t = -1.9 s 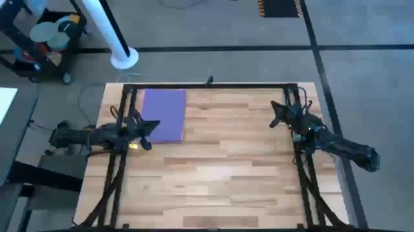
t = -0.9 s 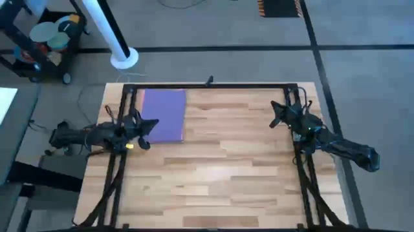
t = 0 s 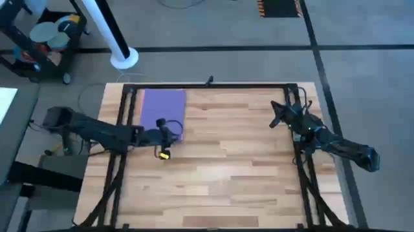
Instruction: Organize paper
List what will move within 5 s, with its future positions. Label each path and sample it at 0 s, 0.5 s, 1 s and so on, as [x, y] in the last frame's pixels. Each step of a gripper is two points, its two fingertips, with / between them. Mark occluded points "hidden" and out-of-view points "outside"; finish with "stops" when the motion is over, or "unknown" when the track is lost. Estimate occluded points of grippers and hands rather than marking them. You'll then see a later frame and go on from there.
purple paper sheet: [163, 115] [162, 114] [162, 113] [164, 115] [198, 116] [230, 118] [238, 119] [242, 119] stops
robot's left gripper: [177, 136]/[178, 139] [176, 135]/[176, 140] [176, 135]/[177, 139] [178, 139]/[178, 139] [206, 138]/[206, 138] [237, 144]/[237, 144] [254, 135]/[254, 136] [245, 141]/[245, 142] [247, 138]/[247, 138] [228, 134]/[228, 134] [195, 138]/[195, 138]
robot's right gripper: [271, 102]/[271, 102] [271, 102]/[271, 102] [271, 102]/[271, 102] [271, 102]/[271, 102] [271, 102]/[271, 102] [271, 101]/[271, 101] [271, 101]/[271, 101] [269, 103]/[269, 103] [262, 113]/[262, 113] [250, 128]/[250, 128] [242, 138]/[242, 138]

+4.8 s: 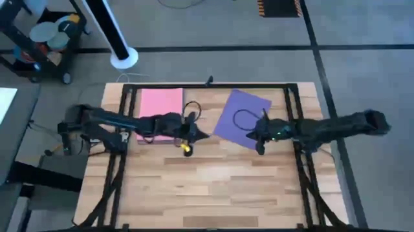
pink paper sheet: [161, 114] [161, 114] [161, 114] [161, 114] [161, 114] [161, 114] [160, 113] [165, 125] [172, 145] [179, 158] [183, 160]
robot's left gripper: [208, 137]/[208, 137] [182, 138]/[182, 138] [177, 134]/[177, 139] [176, 133]/[176, 138] [175, 134]/[175, 140] [175, 134]/[175, 140] [175, 134]/[175, 139] [174, 141]/[174, 141] [178, 177]/[178, 177] [185, 178]/[184, 179] [184, 167]/[184, 167]
robot's right gripper: [246, 136]/[246, 136] [237, 136]/[237, 136] stops

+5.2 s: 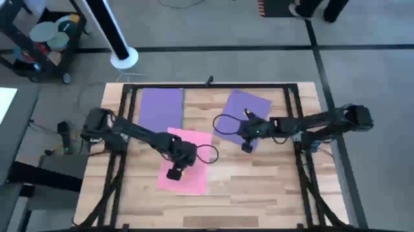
purple paper sheet: [243, 119] [243, 119] [243, 119] [243, 119] [244, 117] [245, 116] [248, 116] [255, 117] [255, 117] [255, 117] [258, 116]
pink paper sheet: [185, 160] [192, 169] stops
robot's left gripper: [186, 167]/[186, 167] [196, 172]/[196, 172] [209, 123]/[209, 123] [212, 121]/[212, 121] [214, 127]/[214, 127] [217, 136]/[217, 136] [211, 143]/[211, 143] stops
robot's right gripper: [235, 134]/[235, 134] [245, 125]/[245, 125] [249, 131]/[249, 131] [255, 132]/[255, 132] [261, 125]/[261, 125] [245, 131]/[245, 131] [248, 132]/[248, 132] [257, 131]/[257, 131] [255, 126]/[255, 126] [254, 125]/[254, 125] [261, 125]/[261, 125]

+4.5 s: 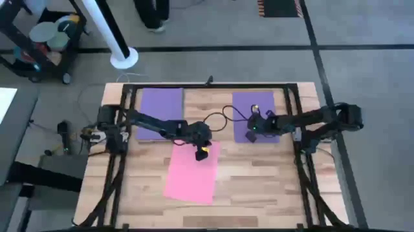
purple paper sheet: [255, 117] [258, 116] [261, 116] stops
pink paper sheet: [192, 169] [192, 169] [192, 169] [192, 169] [200, 171] [204, 173] [216, 178] [221, 179] [222, 179] [228, 179] [233, 180]
robot's left gripper: [211, 145]/[211, 145] [211, 145]/[211, 145] [212, 145]/[212, 145] [198, 155]/[198, 155] [207, 161]/[207, 161] [210, 145]/[210, 145] [204, 141]/[204, 141] [203, 141]/[203, 141] [209, 143]/[209, 143] [209, 142]/[209, 142] [212, 135]/[212, 135]
robot's right gripper: [254, 125]/[254, 125] [261, 125]/[261, 125] [260, 123]/[260, 123] [246, 128]/[246, 128] [233, 144]/[233, 144] [226, 154]/[226, 154] [234, 163]/[234, 163] [247, 160]/[247, 160] [231, 167]/[231, 167] [256, 172]/[256, 172] [230, 169]/[230, 169]

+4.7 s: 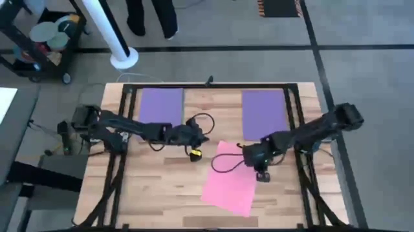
pink paper sheet: [232, 179] [233, 181] [234, 183] [236, 185] [247, 188] [257, 191] [262, 190] [268, 186] stops
robot's left gripper: [209, 138]/[209, 138] [210, 134]/[210, 134] [195, 134]/[195, 134] [194, 143]/[194, 143] [194, 145]/[194, 145] [193, 146]/[193, 146] [193, 146]/[193, 146] [193, 146]/[193, 146] [188, 152]/[188, 152] [178, 138]/[178, 141] [179, 134]/[180, 139]
robot's right gripper: [254, 172]/[254, 172] [225, 171]/[225, 171] [219, 180]/[219, 180] [229, 195]/[229, 195] [252, 190]/[252, 190] [259, 182]/[259, 182] [261, 183]/[261, 183] [266, 178]/[266, 178] [265, 176]/[265, 176] [262, 174]/[262, 174] [260, 172]/[260, 172]

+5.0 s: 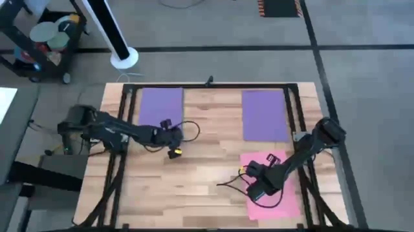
purple paper sheet: [160, 113] [162, 115] [163, 116] [162, 116] [165, 116] [181, 118] [200, 122] [207, 126] [208, 127] [211, 126] [217, 122]
robot's left gripper: [179, 134]/[180, 139] [179, 134]/[179, 135] [179, 136]/[179, 137] [176, 135]/[177, 139] [178, 137]/[178, 137] [192, 137]/[192, 137] [207, 145]/[207, 145] [207, 141]/[207, 141] [205, 139]/[205, 139] [205, 141]/[205, 141] [193, 133]/[193, 133]
robot's right gripper: [260, 172]/[260, 172] [260, 172]/[260, 172] [260, 172]/[260, 172] [260, 172]/[260, 172] [260, 172]/[260, 172] [260, 172]/[260, 172] [252, 166]/[252, 166] [225, 153]/[226, 149] [213, 144]/[214, 140] [210, 136]/[211, 133] [211, 135]/[211, 135]

